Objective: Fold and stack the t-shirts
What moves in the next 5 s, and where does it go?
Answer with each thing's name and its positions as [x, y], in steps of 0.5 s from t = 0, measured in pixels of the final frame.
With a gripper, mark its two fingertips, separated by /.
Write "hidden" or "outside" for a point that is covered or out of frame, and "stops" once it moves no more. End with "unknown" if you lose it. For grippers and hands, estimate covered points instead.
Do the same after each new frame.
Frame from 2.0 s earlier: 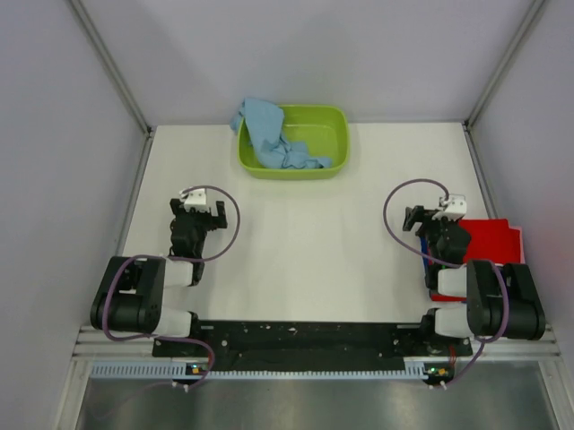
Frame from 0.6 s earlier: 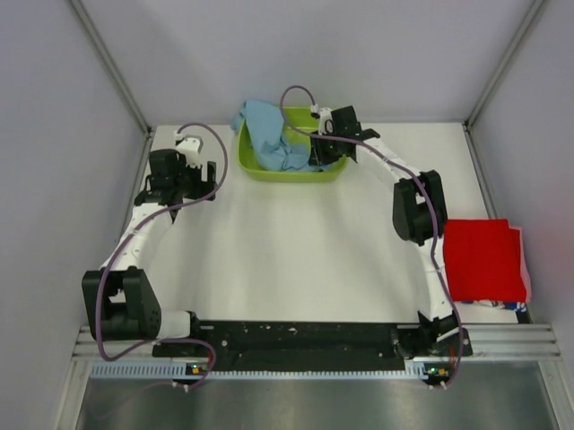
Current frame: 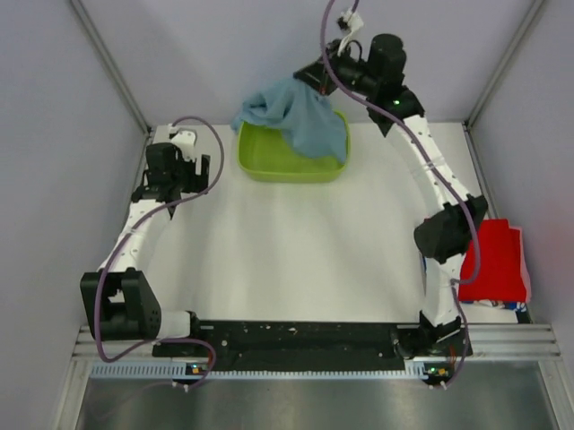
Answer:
light blue printed t-shirt: [300, 116] [312, 197] [301, 282] [304, 276] [301, 271] [294, 250] [279, 251] [275, 252] [275, 250] [274, 240] [266, 243]
robot's left gripper: [178, 175]/[206, 179] [155, 159]/[187, 162] [183, 170]/[205, 178] [264, 258]/[265, 288] [274, 300]/[266, 329] [238, 256]/[238, 256] [207, 205]/[219, 219] [225, 271]/[233, 285] [215, 264]/[215, 264] [162, 185]/[162, 185] [77, 179]/[77, 179]
robot's right gripper: [291, 75]/[292, 74] [323, 139]/[323, 138] [321, 172]/[322, 172] [346, 193]/[363, 191] [331, 240]/[349, 238] [368, 222]/[369, 222] [326, 231]/[338, 225] [312, 253]/[326, 241] [325, 236]/[325, 236] [354, 187]/[355, 187] [457, 140]/[458, 140]

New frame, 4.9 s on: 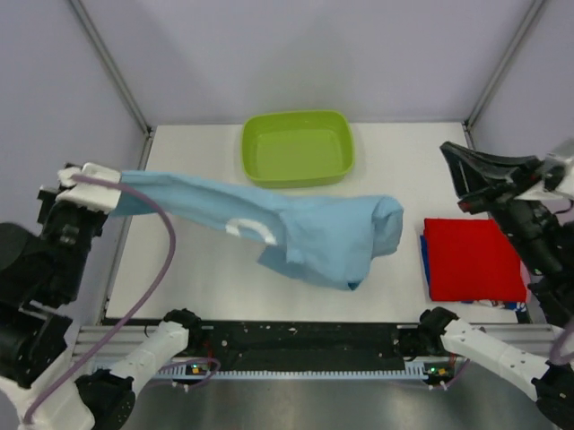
light blue printed t-shirt: [287, 227] [205, 289] [206, 281] [206, 281] [210, 265] [252, 221] [257, 229] [282, 240] [289, 225] stops
robot's left gripper: [87, 170]/[87, 170] [138, 193]/[138, 193] [140, 170]/[140, 170] [132, 165]/[132, 165] [121, 163]/[121, 163] [98, 176]/[98, 176] [85, 195]/[85, 195] [177, 180]/[177, 180] [203, 176]/[203, 176] [190, 155]/[207, 169] [192, 175]/[209, 194]
robot's right gripper: [443, 141]/[444, 140] [356, 179]/[361, 174] [265, 300]/[264, 266] [227, 322]/[224, 299] [228, 302]/[228, 302] [340, 173]/[340, 172] [380, 177]/[381, 176] [370, 165]/[370, 165] [358, 163]/[358, 163] [352, 147]/[363, 145] [367, 157]/[388, 155]

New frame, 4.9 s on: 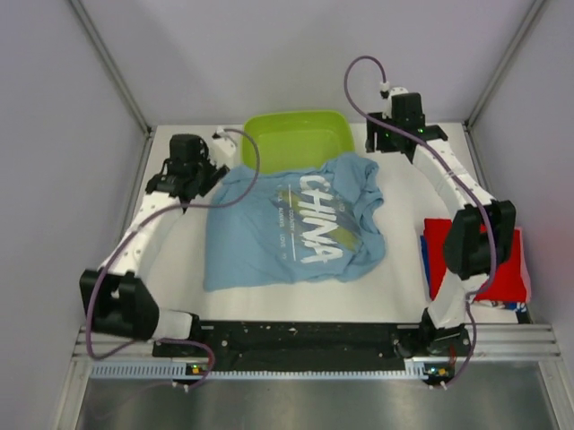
robot's left gripper: [184, 161]/[204, 179] [214, 260]/[223, 285] [212, 268]/[218, 284] [213, 272]/[213, 272] [206, 244]/[206, 244] [205, 242]/[205, 242] [197, 240]/[197, 240] [180, 234]/[180, 234] [182, 236]/[182, 236] [188, 238]/[188, 238] [191, 247]/[191, 247]
robot's right gripper: [366, 145]/[386, 143] [364, 231]/[383, 230] [358, 255]/[375, 256] [364, 258]/[381, 259] [341, 258]/[344, 234] [342, 294]/[334, 273] [344, 279]/[343, 278] [360, 258]/[360, 258] [348, 235]/[348, 229] [341, 217]/[361, 204] [354, 275]/[375, 277]

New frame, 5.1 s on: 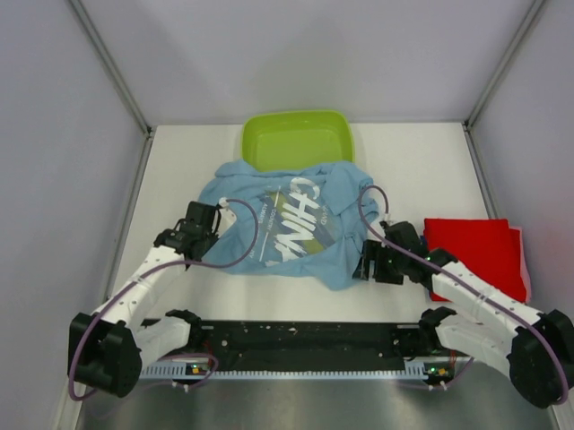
light blue printed t-shirt: [293, 222] [293, 222] [292, 221] [294, 222] [305, 227] [305, 133] [309, 184] [302, 228] [299, 227] stops
robot's left gripper: [191, 247]/[191, 247] [195, 250]/[195, 250] [191, 254]/[191, 254] [178, 255]/[178, 255] [177, 227]/[177, 227] [158, 100]/[158, 100] [177, 196]/[177, 196] [194, 287]/[194, 287] [193, 282]/[199, 297] [211, 294]/[212, 307] [211, 299]/[211, 302]
robot's right gripper: [354, 275]/[375, 278] [364, 272]/[365, 272] [372, 255]/[372, 255] [395, 234]/[395, 234] [380, 179]/[380, 179] [459, 40]/[460, 40] [427, 187]/[428, 187] [383, 272]/[383, 272] [394, 256]/[395, 256] [401, 240]/[401, 240] [399, 229]/[400, 229]

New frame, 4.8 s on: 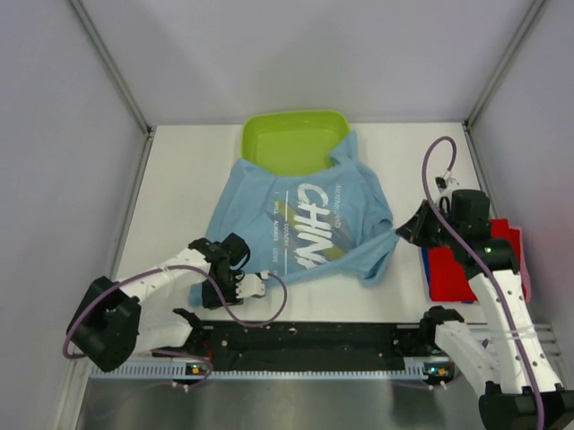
light blue printed t-shirt: [300, 224] [300, 222] [303, 216] [304, 215] [304, 215] [304, 215] [305, 215] [307, 211] [297, 186] [281, 189] [283, 192]
robot's left gripper: [213, 298]/[213, 309] [211, 288]/[211, 288] [213, 237]/[213, 237] [221, 227]/[221, 227] [197, 195]/[208, 210] [202, 237]/[208, 253] [206, 247]/[206, 247] [201, 242]/[201, 242] [160, 180]/[160, 180] [99, 141]/[99, 141] [118, 141]/[118, 141]
robot's right gripper: [398, 230]/[399, 230] [399, 229]/[399, 229] [390, 198]/[391, 198] [388, 192]/[389, 192] [377, 179]/[391, 181] [376, 236]/[390, 240] [374, 266]/[389, 275] [385, 265]/[385, 265] [413, 185]/[414, 185] [433, 152]/[433, 152] [408, 142]/[409, 142]

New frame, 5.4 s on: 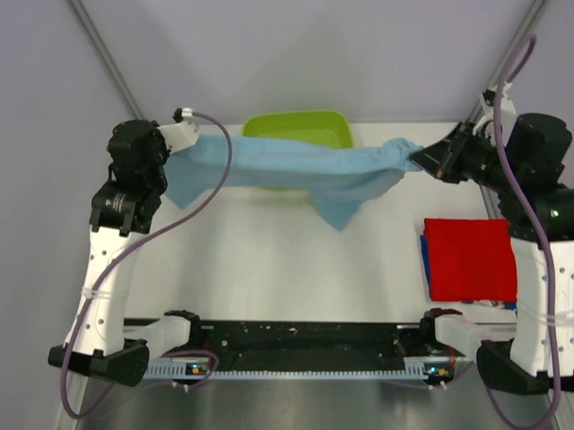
light blue printed t-shirt: [291, 170] [300, 235] [292, 263] [290, 265] [290, 266] [290, 266] [290, 266] [290, 266] [290, 266] [287, 268] [283, 271]
robot's left gripper: [119, 137]/[119, 137] [158, 225]/[158, 225] [166, 296]/[166, 296] [157, 278]/[163, 295] [174, 237]/[182, 249] [171, 258]/[180, 267] [174, 187]/[186, 197] [189, 195]/[195, 207] [192, 209]/[196, 219] [189, 217]/[189, 217] [176, 224]/[176, 224]
robot's right gripper: [412, 155]/[413, 155] [390, 261]/[391, 262] [382, 315]/[385, 317] [394, 279]/[407, 288] [389, 251]/[401, 258] [380, 226]/[392, 231] [354, 190]/[367, 190] [356, 198]/[370, 197] [357, 198]/[358, 198] [357, 192]/[358, 192] [365, 219]/[366, 219]

